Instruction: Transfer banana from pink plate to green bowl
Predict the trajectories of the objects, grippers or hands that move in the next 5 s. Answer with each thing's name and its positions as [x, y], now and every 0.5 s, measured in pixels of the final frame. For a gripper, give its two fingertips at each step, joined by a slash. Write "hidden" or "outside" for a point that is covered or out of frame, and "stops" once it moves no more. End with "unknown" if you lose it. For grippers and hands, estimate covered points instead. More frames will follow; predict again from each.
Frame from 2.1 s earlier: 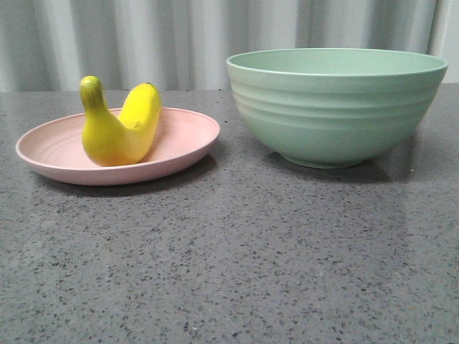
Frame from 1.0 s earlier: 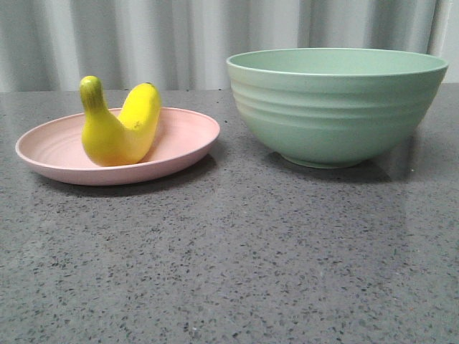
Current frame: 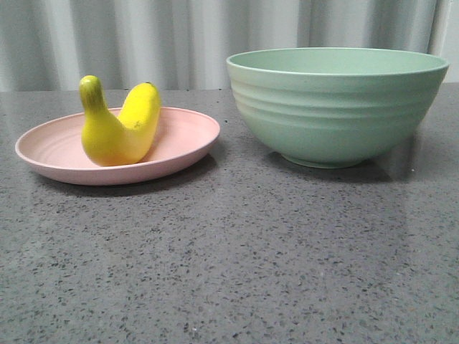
yellow banana: [120, 127] [120, 127] [120, 127] [120, 127] [120, 127] [120, 127] [120, 127] [120, 127] [120, 127] [120, 128] [115, 105]
black gripper: outside outside outside outside outside [28, 58]/[79, 41] [66, 105]/[118, 90] [81, 133]/[136, 119] [80, 137]/[137, 126] [76, 139]/[134, 144] [79, 132]/[131, 138]

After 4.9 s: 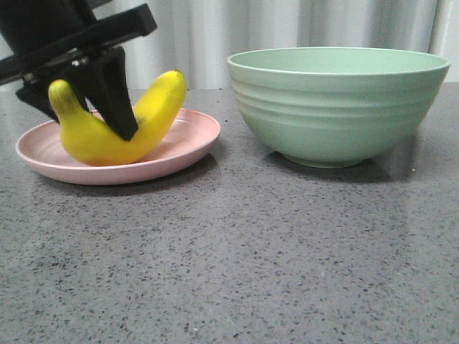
yellow banana: [119, 126] [101, 22] [142, 0] [191, 0] [203, 0] [207, 1] [211, 3] [217, 3] [228, 2] [231, 3] [314, 4]

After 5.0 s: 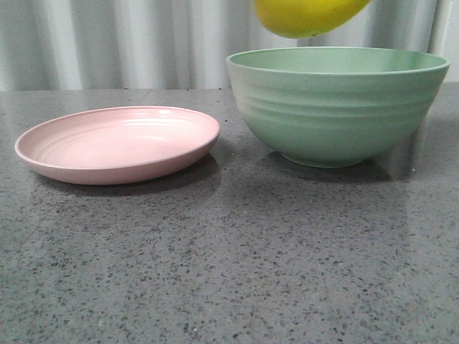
yellow banana: [314, 4] [344, 43] [347, 72] [348, 83] stops

